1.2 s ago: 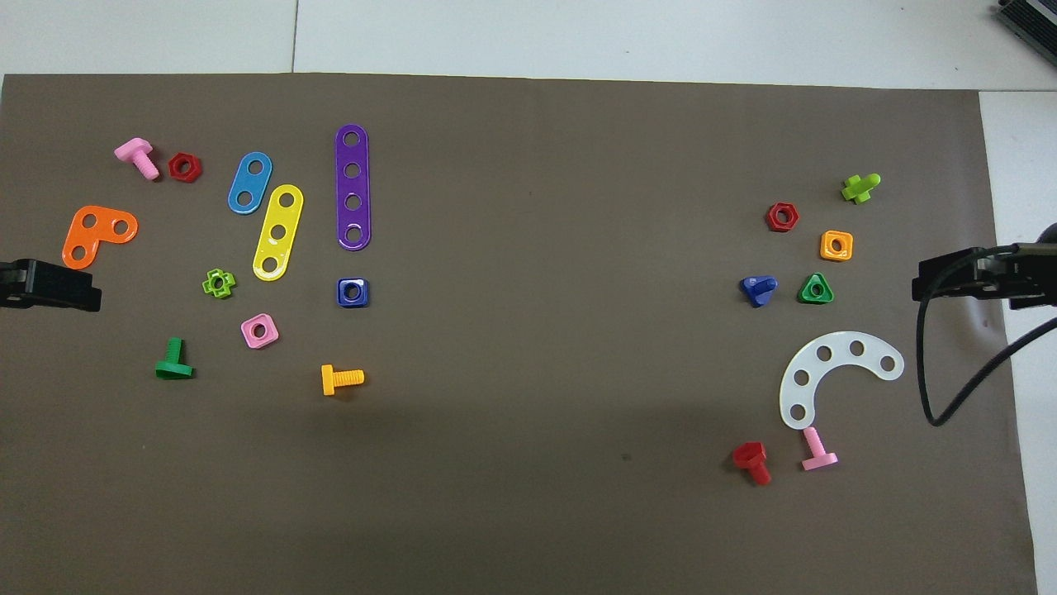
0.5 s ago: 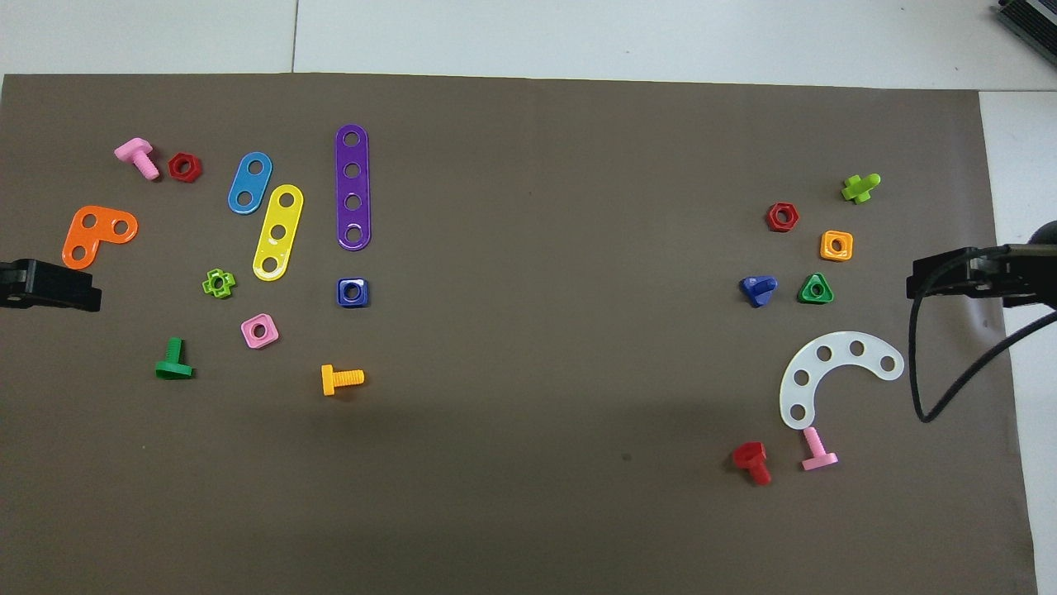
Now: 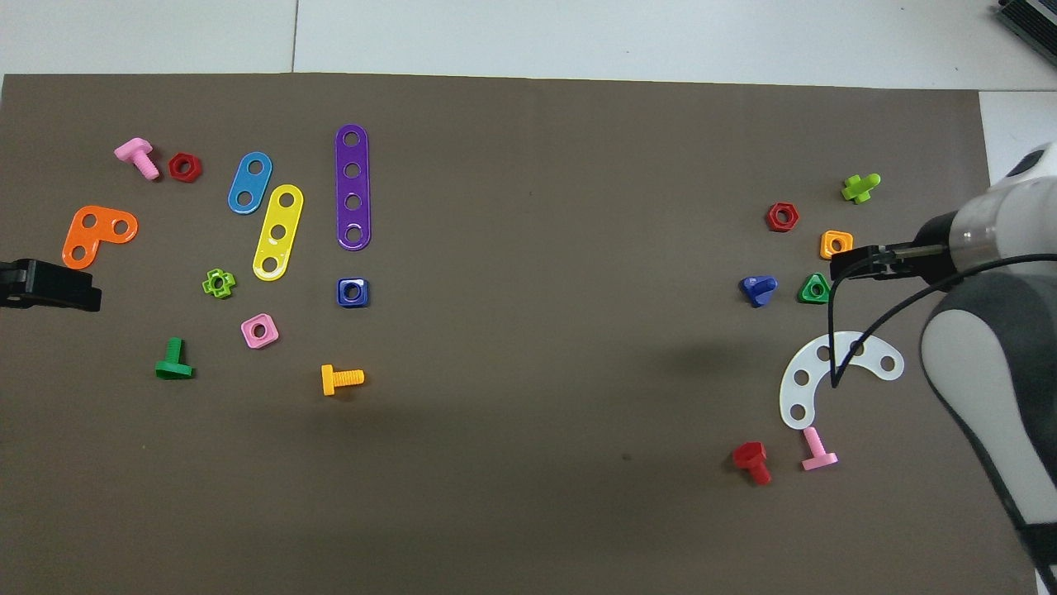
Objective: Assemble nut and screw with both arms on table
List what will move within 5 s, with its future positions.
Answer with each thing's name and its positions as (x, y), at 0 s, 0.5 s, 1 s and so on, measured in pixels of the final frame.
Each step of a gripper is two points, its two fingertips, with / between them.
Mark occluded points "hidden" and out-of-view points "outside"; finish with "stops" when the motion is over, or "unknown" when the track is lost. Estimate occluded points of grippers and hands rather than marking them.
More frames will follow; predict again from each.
blue triangular-head screw: (758, 291) (758, 291) (758, 291) (758, 291) (758, 291) (718, 275) (657, 260) (543, 274) hidden hidden hidden
blue square nut: (352, 293) (352, 293) (352, 293) (352, 293) (352, 293) (352, 293) (352, 293) (352, 292) (350, 277) (366, 265) (435, 259)
robot's left gripper: (87, 298)/outside (93, 299)/outside (142, 304)/(51, 302) (274, 263)/(205, 267) (330, 265)/(278, 269) (376, 287)/(334, 290) (368, 282)/(327, 285) (369, 290)/(332, 292) (361, 286)/(333, 286) (367, 260)/(338, 260) (433, 244)/(403, 247)
robot's right gripper: (912, 267)/(839, 270) (836, 255)/(776, 266) (783, 265)/(745, 274) (775, 276)/(748, 283) (767, 280)/(755, 283) (765, 255)/(753, 257) (662, 248)/(649, 248) (553, 263)/(540, 263) (506, 283)/(494, 283) (511, 282)/(485, 282) (576, 253)/(512, 246)

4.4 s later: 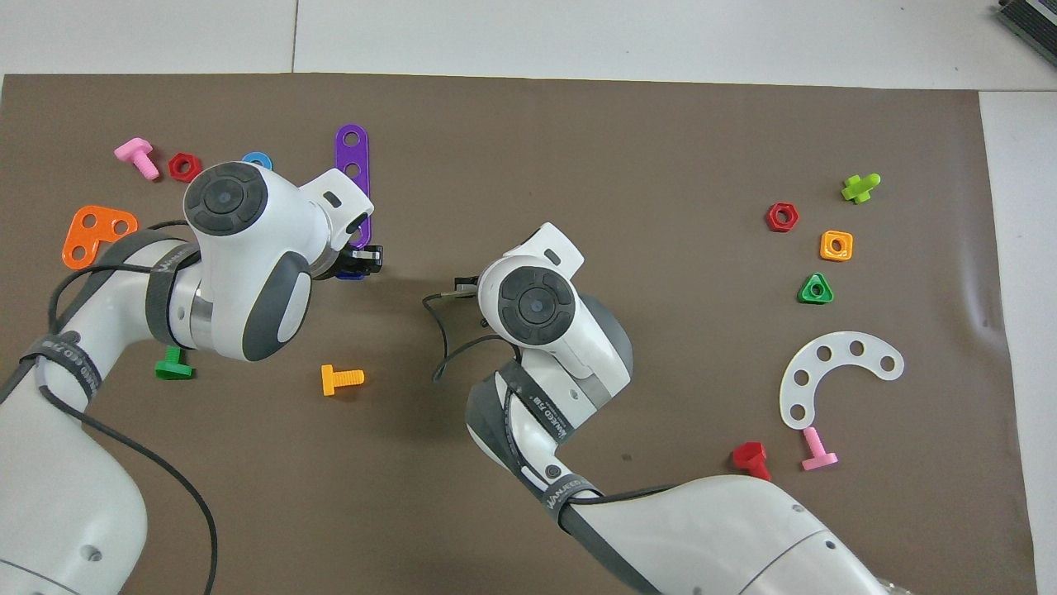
blue square nut: (348, 266) (417, 261) (472, 256) hidden hidden (500, 289) (499, 296) stops
robot's left gripper: (363, 265)/(334, 265) (412, 246)/(383, 249) (488, 257)/(459, 260) (500, 271)/(471, 274) (503, 271)/(474, 275) (511, 280)/(482, 284) (512, 295)/(484, 298) (516, 282)/(468, 288) (428, 214)/(364, 229) (249, 239)/(177, 240) (171, 282)/(93, 283)
robot's right gripper: (507, 282)/(491, 282) (546, 265)/(486, 261) (677, 230)/(608, 222) (870, 222)/(789, 211) (993, 257)/(901, 235) (1041, 286)/(945, 272) (1029, 282)/(935, 275) (1040, 286)/(948, 279) (1034, 285)/(942, 279) (1033, 291)/(941, 286) (1033, 297)/(941, 291)

